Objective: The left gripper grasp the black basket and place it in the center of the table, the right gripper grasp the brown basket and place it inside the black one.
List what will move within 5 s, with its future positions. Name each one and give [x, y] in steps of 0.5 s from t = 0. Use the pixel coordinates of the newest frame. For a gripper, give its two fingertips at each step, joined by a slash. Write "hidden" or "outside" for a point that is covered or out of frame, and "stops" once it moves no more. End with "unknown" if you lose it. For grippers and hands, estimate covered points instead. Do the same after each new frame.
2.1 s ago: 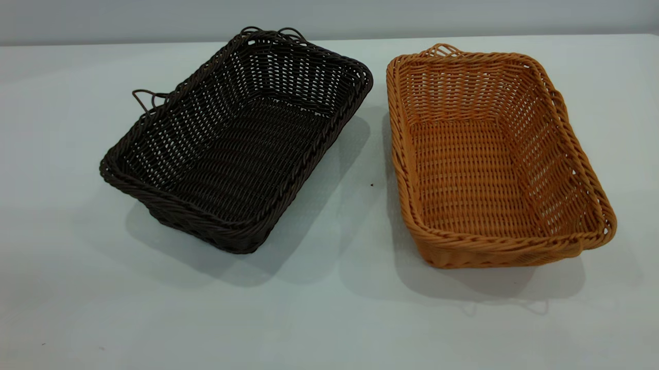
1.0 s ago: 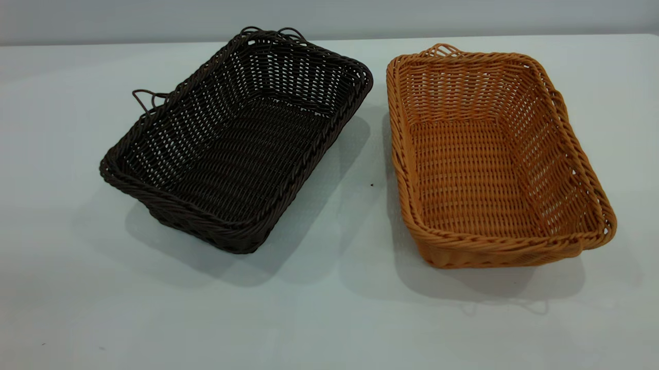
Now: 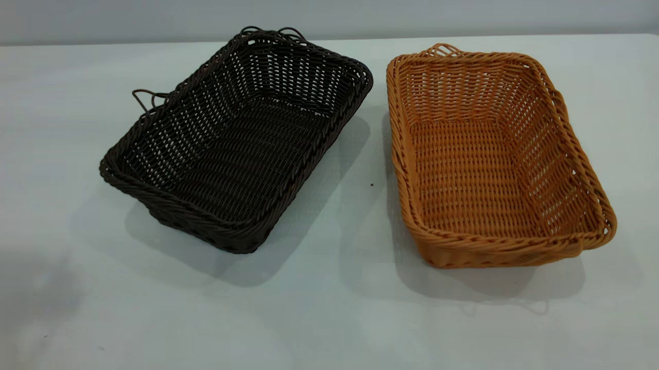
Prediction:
black wicker basket: [237, 141] [237, 141] [237, 141] [233, 132] [213, 89] [191, 59] [182, 67] [249, 115] [321, 167] stops
brown wicker basket: [496, 158] [496, 158] [496, 158] [496, 158] [496, 158] [496, 158] [446, 158] [570, 29] [592, 6] [502, 38] [404, 73]
robot's left gripper: outside outside [200, 42]/[235, 54] [250, 99]/[269, 107] [233, 40]/[239, 42] outside outside [302, 25]/[304, 30] [416, 94]/[416, 102] [411, 29]/[429, 70] outside
robot's right gripper: outside outside outside outside [492, 216]/[538, 271] [484, 231]/[517, 279] [521, 229]/[525, 233] outside outside outside [574, 62]/[578, 65]

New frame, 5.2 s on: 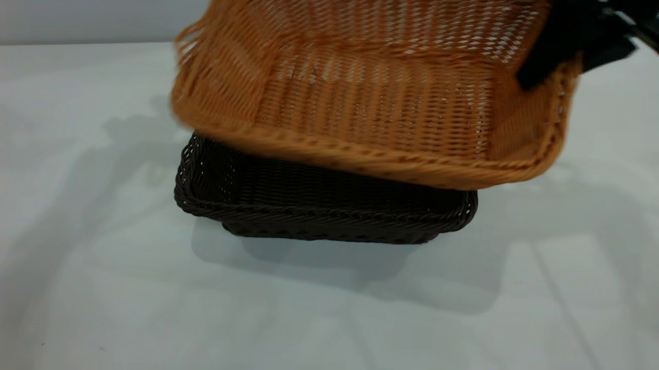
brown wicker basket: [373, 84] [345, 108] [324, 127] stops
robot's right gripper: [534, 77]/[539, 80] [466, 107]/[470, 109] [445, 107]/[468, 115] [451, 70]/[500, 77] outside outside outside outside outside outside outside

